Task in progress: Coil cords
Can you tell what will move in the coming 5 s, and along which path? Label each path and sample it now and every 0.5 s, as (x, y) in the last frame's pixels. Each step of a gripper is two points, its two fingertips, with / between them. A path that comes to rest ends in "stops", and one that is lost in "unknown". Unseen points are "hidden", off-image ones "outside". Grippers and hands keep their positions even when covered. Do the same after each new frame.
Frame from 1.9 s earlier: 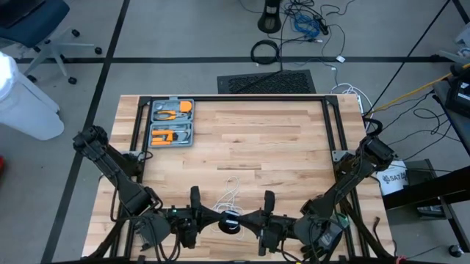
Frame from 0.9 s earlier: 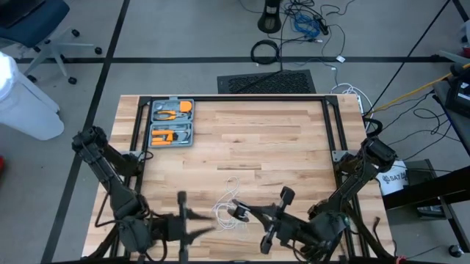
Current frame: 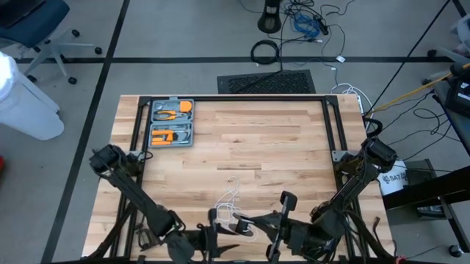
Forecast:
black spool: (242, 226) (241, 227) (241, 227) (241, 227) (241, 227) (241, 227) (241, 228) (242, 229) (241, 227) (239, 221) (236, 208)
robot's left gripper: (239, 235)/(239, 245) (245, 233)/(247, 246) (245, 228)/(249, 240) (248, 235)/(250, 245) (248, 239)/(249, 244) (248, 241)/(248, 245) (248, 243)/(248, 244) (230, 227)/(230, 227) (208, 223)/(208, 224) (202, 212)/(202, 212) (221, 219)/(221, 219)
robot's right gripper: (250, 219)/(250, 219) (249, 220)/(249, 220) (249, 220)/(249, 220) (249, 221)/(249, 221) (249, 221)/(249, 221) (249, 221)/(249, 221) (249, 221)/(249, 221) (252, 226)/(252, 226) (251, 227)/(251, 227) (247, 216)/(247, 216) (241, 199)/(241, 199)

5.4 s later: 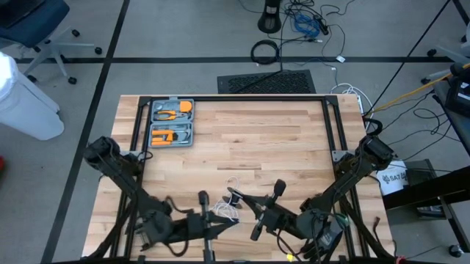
black spool: (234, 199) (236, 193) (237, 193) (237, 193) (237, 193) (238, 196) (239, 205) (238, 210) (234, 200) stops
robot's left gripper: (238, 221)/(238, 221) (246, 224)/(246, 224) (247, 221)/(247, 221) (248, 220)/(248, 220) (250, 219)/(250, 219) (249, 219)/(250, 227) (244, 233)/(243, 241) (223, 242)/(223, 251) (230, 222)/(231, 231) (228, 220)/(230, 228) (230, 213)/(232, 220)
robot's right gripper: (241, 195)/(241, 195) (244, 190)/(244, 190) (244, 190)/(244, 190) (245, 191)/(245, 191) (244, 190)/(244, 190) (245, 190)/(245, 190) (247, 201)/(247, 201) (244, 206)/(244, 206) (242, 195)/(242, 195) stops

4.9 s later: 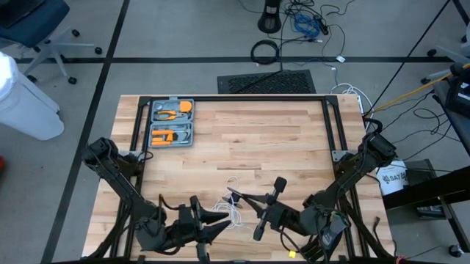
black spool: (234, 197) (234, 197) (233, 196) (231, 194) (230, 193) (231, 195) (237, 205) (240, 210) (243, 215) (245, 219) (245, 219)
robot's left gripper: (229, 214)/(231, 221) (231, 213)/(233, 220) (236, 208)/(238, 215) (236, 211)/(237, 214) (241, 209)/(241, 210) (241, 210)/(242, 210) (241, 228)/(242, 233) (246, 239)/(247, 244) (252, 235)/(253, 239) (252, 228)/(254, 235) (252, 226)/(255, 236)
robot's right gripper: (242, 195)/(242, 195) (242, 195)/(242, 195) (242, 195)/(242, 195) (242, 194)/(242, 194) (237, 189)/(237, 189) (239, 192)/(239, 192) (245, 202)/(245, 202) (252, 212)/(252, 212) stops

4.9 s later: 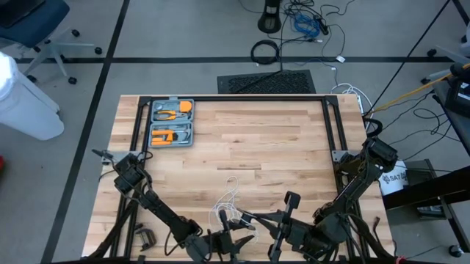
black spool: (245, 219) (245, 219) (247, 222) (248, 225) (248, 227) (242, 215) (243, 218) (238, 212) (235, 199) (238, 188) (238, 188)
robot's left gripper: (252, 226)/(255, 236) (252, 226)/(253, 230) (238, 217)/(238, 218) (222, 201)/(223, 202) (210, 194)/(210, 194) (202, 207)/(203, 207) (199, 217)/(199, 218) (199, 222)/(199, 223) (213, 210)/(213, 211) (239, 211)/(239, 212) (245, 221)/(245, 222)
robot's right gripper: (253, 215)/(253, 215) (253, 215)/(253, 215) (253, 216)/(253, 216) (256, 221)/(256, 221) (255, 222)/(255, 222) (250, 211)/(250, 211) (251, 215)/(251, 215) (245, 209)/(245, 209) (240, 198)/(240, 198) (245, 186)/(245, 186) (246, 187)/(246, 187)

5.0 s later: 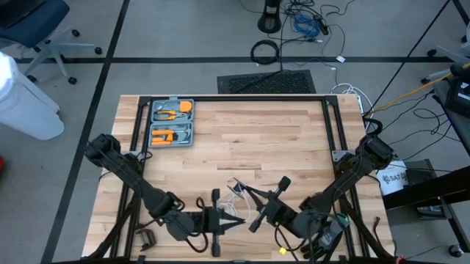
black spool: (238, 188) (242, 197) (246, 204) (249, 208) (249, 209) (250, 211) (253, 215) (254, 216) (254, 216) (255, 217) (257, 220)
robot's left gripper: (245, 221)/(245, 222) (243, 221)/(243, 222) (240, 215)/(240, 215) (238, 208)/(238, 210) (236, 214)/(238, 224) (246, 224)/(249, 234) (259, 222)/(261, 232) (263, 215)/(265, 225) (267, 217)/(268, 227) (265, 217)/(265, 217) (249, 214)/(249, 214)
robot's right gripper: (246, 187)/(246, 187) (250, 194)/(250, 194) (253, 201)/(253, 201) (257, 206)/(257, 206) (257, 206)/(257, 206) (259, 209)/(259, 209) (262, 213)/(262, 213) (262, 213)/(262, 213) (262, 213)/(262, 213) (263, 214)/(263, 214) (265, 217)/(265, 217)

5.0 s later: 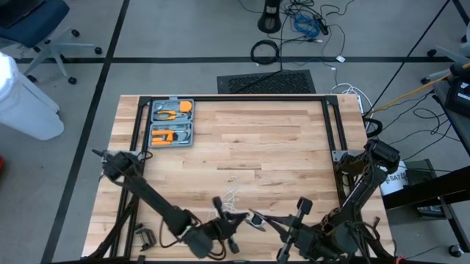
black spool: (257, 220) (257, 221) (250, 225) (239, 199) (237, 191) (239, 192) (241, 193) (242, 194) (251, 208) (257, 220) (260, 224)
robot's left gripper: (249, 214)/(249, 214) (223, 206)/(224, 206) (214, 193)/(214, 193) (215, 203)/(215, 203) (231, 207)/(231, 207) (249, 210)/(249, 210) (251, 208)/(251, 208) (249, 209)/(249, 210) (248, 219)/(248, 224) (243, 234)/(242, 238) (241, 239)/(242, 244)
robot's right gripper: (265, 217)/(265, 217) (264, 219)/(264, 219) (258, 221)/(258, 221) (247, 197)/(247, 197) (244, 189)/(244, 189) (247, 185)/(247, 185) (247, 186)/(247, 186) (250, 193)/(250, 193) (257, 204)/(257, 204) (266, 219)/(266, 219) (267, 221)/(267, 221)

